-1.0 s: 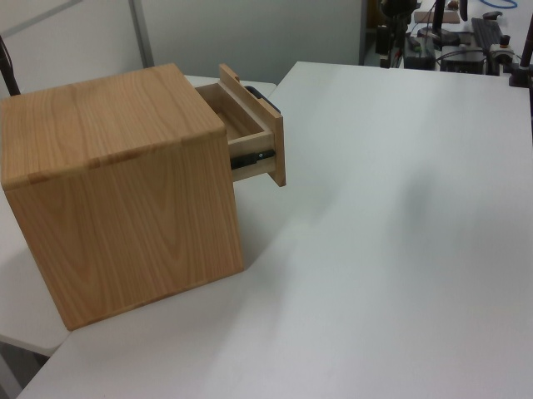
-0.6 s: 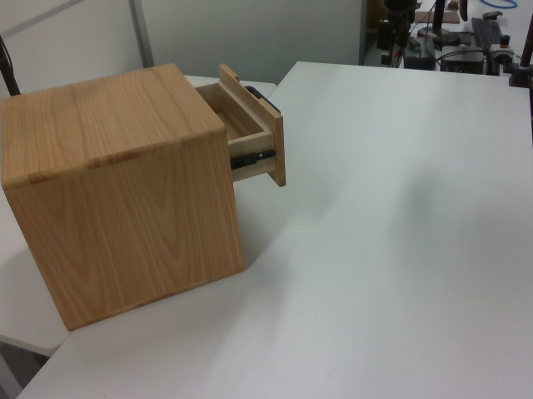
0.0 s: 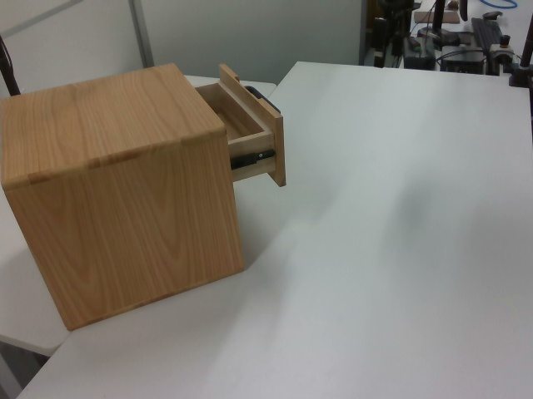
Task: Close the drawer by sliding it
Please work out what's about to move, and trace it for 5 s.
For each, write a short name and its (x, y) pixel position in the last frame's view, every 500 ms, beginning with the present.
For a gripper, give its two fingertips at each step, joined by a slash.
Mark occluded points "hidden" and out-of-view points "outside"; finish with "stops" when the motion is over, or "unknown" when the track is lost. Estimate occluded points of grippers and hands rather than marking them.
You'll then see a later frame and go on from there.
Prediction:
wooden drawer with black handle: (208, 135) (208, 135) (208, 135) (208, 135) (208, 135) (208, 135) (208, 135) (208, 135) (208, 135) (200, 137) (181, 141)
gripper: (395, 57)/(379, 68) (362, 62)/(335, 52) (317, 90)/(287, 75) (307, 105)/(289, 99) (331, 94)/(322, 94) (346, 89)/(344, 94) (341, 104)/(342, 107) (314, 108)/(314, 108) (285, 105)/(285, 105) (264, 112)/(264, 112) (242, 116)/(242, 116)

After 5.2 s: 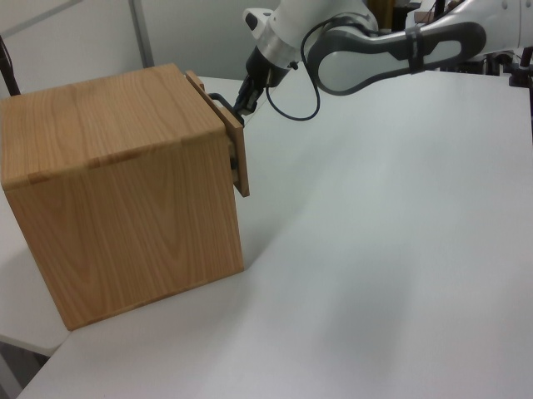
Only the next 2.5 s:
wooden drawer with black handle: (171, 144) (156, 148) stops
gripper: (232, 118)/(232, 118) (217, 120)/(217, 120) (213, 121)/(213, 121) (230, 113)/(230, 114) (326, 69)/(326, 71) (413, 41)/(409, 47)

